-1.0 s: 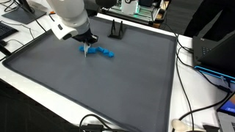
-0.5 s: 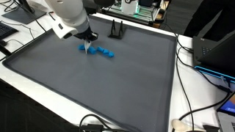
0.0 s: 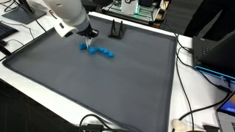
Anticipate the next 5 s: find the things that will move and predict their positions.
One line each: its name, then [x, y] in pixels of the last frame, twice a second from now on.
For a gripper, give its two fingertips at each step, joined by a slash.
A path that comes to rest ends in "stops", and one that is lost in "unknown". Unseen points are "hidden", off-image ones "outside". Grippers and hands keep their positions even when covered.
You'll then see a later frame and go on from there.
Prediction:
white dough scraper: [89, 42] [90, 36] [96, 30] [104, 24] [111, 19] [115, 20] [116, 24] [116, 27] [116, 28] [115, 29] [115, 29]
gripper: [89, 37]/[90, 37] [91, 32]/[91, 32] [98, 24]/[99, 24] [108, 18]/[108, 19] [113, 17]/[114, 17] [116, 20]/[117, 21] [118, 25]/[118, 25] [117, 28]/[117, 29] [117, 30]/[117, 30] [116, 30]/[116, 31] [115, 30]/[115, 30]

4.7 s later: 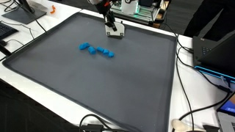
gripper: [116, 30]/[116, 31] [115, 30]/[115, 31] [116, 30]/[116, 31] [115, 31]/[115, 31] [115, 31]/[115, 31] [116, 30]/[115, 32] [115, 26]/[113, 33] [114, 23]/[110, 30] [111, 18]/[108, 25] [108, 11]/[105, 18] [101, 2]/[104, 8]

